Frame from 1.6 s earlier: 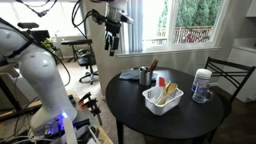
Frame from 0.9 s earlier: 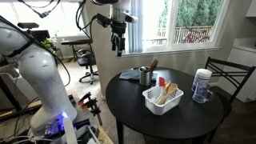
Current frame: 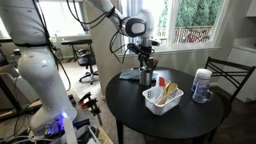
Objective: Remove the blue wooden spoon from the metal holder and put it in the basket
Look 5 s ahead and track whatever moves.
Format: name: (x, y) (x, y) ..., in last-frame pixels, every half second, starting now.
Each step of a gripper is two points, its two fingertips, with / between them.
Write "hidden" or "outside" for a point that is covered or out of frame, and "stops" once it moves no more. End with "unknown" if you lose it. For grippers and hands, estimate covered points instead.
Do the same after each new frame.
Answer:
gripper: (148, 73)/(142, 68) (153, 69)/(145, 65) (153, 69)/(146, 65) (149, 71)/(143, 68) (147, 74)/(144, 70) (145, 67)/(144, 62) (145, 66)/(144, 61) (146, 68)/(146, 63) stops

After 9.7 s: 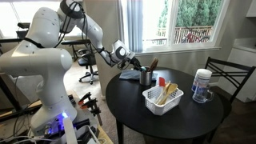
gripper: (142, 71)/(142, 69) (142, 68)/(142, 68) (141, 70)/(141, 68) (143, 70)/(142, 66) (146, 69)/(146, 65) (148, 69)/(148, 68) (148, 70)/(148, 69) (148, 71)/(148, 70) (149, 71)/(148, 68) (149, 72)/(148, 67) (152, 74)/(151, 69)

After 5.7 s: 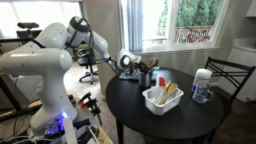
blue spoon with wooden handle: (150, 74) (150, 74) (150, 74) (150, 74) (150, 72) (149, 70) (151, 64) (153, 58) (155, 58) (158, 65) (160, 71)
gripper: (151, 75)/(149, 70) (151, 75)/(149, 70) (153, 75)/(152, 71) (153, 74)/(152, 73) (152, 72)/(152, 71) (152, 67)/(151, 66) (153, 61)/(153, 60) (157, 56)/(156, 55) (158, 56)/(158, 56) (160, 59)/(160, 59) (165, 69)/(165, 69)

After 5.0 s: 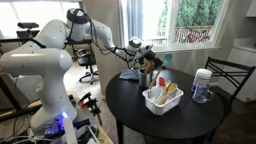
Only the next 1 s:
blue spoon with wooden handle: (160, 71) (163, 81) (166, 90)

